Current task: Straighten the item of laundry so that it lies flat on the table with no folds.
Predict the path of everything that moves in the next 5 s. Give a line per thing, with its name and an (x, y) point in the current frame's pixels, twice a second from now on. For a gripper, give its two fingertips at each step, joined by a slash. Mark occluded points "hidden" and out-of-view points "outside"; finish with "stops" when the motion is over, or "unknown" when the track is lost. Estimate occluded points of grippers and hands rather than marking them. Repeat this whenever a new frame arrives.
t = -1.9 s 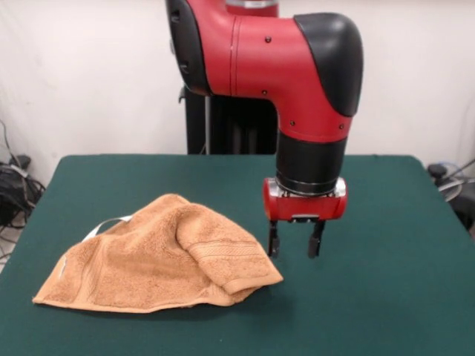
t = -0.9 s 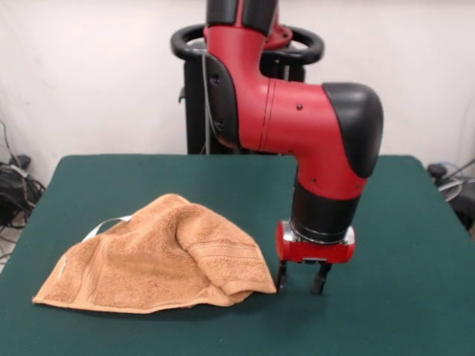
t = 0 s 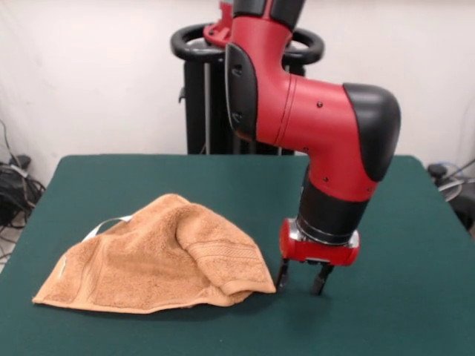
gripper: (313, 292)/(289, 290) (313, 292)/(288, 289) (308, 291)/(285, 287) (271, 281)/(248, 276) (235, 273)/(211, 265) (218, 271)/(195, 263) (220, 277)/(197, 269) (238, 287)/(211, 278) (255, 304)/(224, 295) (280, 304)/(248, 296) (292, 307)/(262, 299)

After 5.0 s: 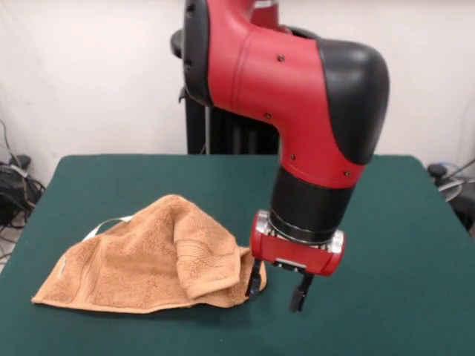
gripper: (293, 307)/(262, 299) (281, 307)/(252, 299) (270, 303)/(240, 294) (262, 294)/(230, 283) (246, 283)/(216, 270) (207, 281)/(182, 266) (187, 279)/(165, 265) (197, 281)/(175, 267) (200, 280)/(177, 266) (187, 294)/(164, 279) (181, 299)/(157, 285)

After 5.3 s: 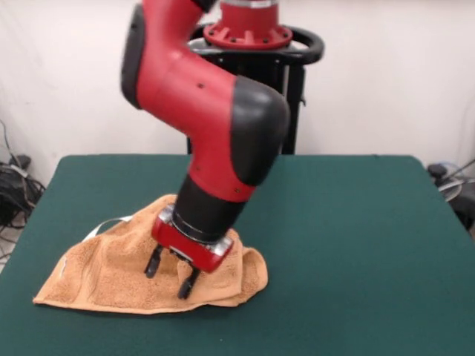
orange towel: (156, 262) (157, 262) (159, 261) (160, 262) (160, 263) (160, 263) (160, 263) (166, 261) (181, 256) (194, 254) (198, 255)
gripper: (181, 293)/(158, 280) (191, 282)/(168, 270) (216, 287)/(191, 277) (221, 296)/(196, 287) (220, 300)/(195, 293) (215, 300)/(215, 300) (215, 300)/(215, 300) (221, 294)/(221, 294) (251, 269)/(251, 269) (265, 268)/(265, 268) (279, 270)/(255, 269)

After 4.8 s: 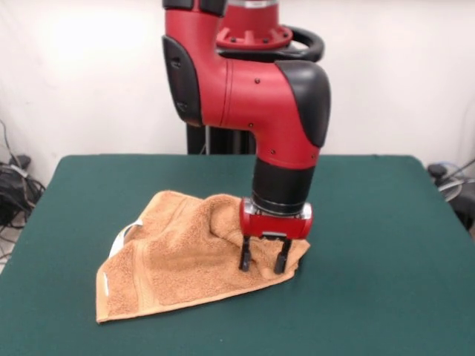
orange towel: (197, 255) (198, 255) (198, 255) (199, 253) (200, 251) (200, 251) (200, 250) (200, 247) (201, 244) (202, 244) (207, 240)
gripper: (274, 270)/(259, 269) (279, 270)/(255, 269) (279, 269)/(255, 268) (280, 259)/(257, 258) (281, 254)/(257, 253) (274, 253)/(274, 253) (273, 252)/(273, 252) (268, 224)/(268, 224) (266, 193)/(266, 193) (276, 191)/(276, 191) (279, 187)/(279, 187)

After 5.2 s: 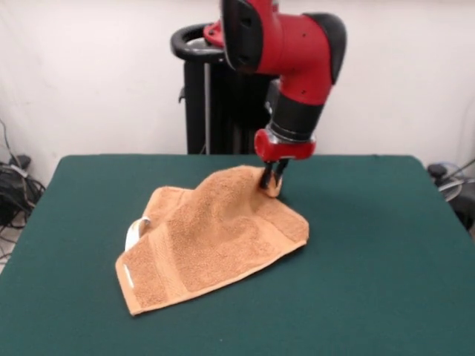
orange towel: (209, 237) (202, 234) (196, 230) (193, 232) stops
gripper: (269, 184)/(269, 184) (255, 175)/(240, 176) (243, 169)/(227, 170) (240, 175)/(222, 176) (239, 178)/(221, 178) (249, 181)/(230, 182) (264, 185)/(242, 185) (279, 180)/(256, 180) (283, 191)/(263, 192) (271, 193)/(253, 194) (267, 194)/(259, 195)

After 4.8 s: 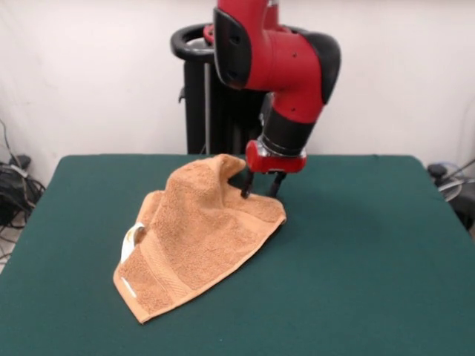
gripper: (269, 194)/(252, 194) (264, 195)/(264, 195) (264, 195)/(264, 195) (266, 195)/(266, 195) (268, 196)/(268, 196) (270, 197)/(270, 197) (271, 197)/(271, 197) (277, 200)/(277, 200) (281, 202)/(281, 202) (282, 204)/(282, 204) (284, 205)/(284, 205)

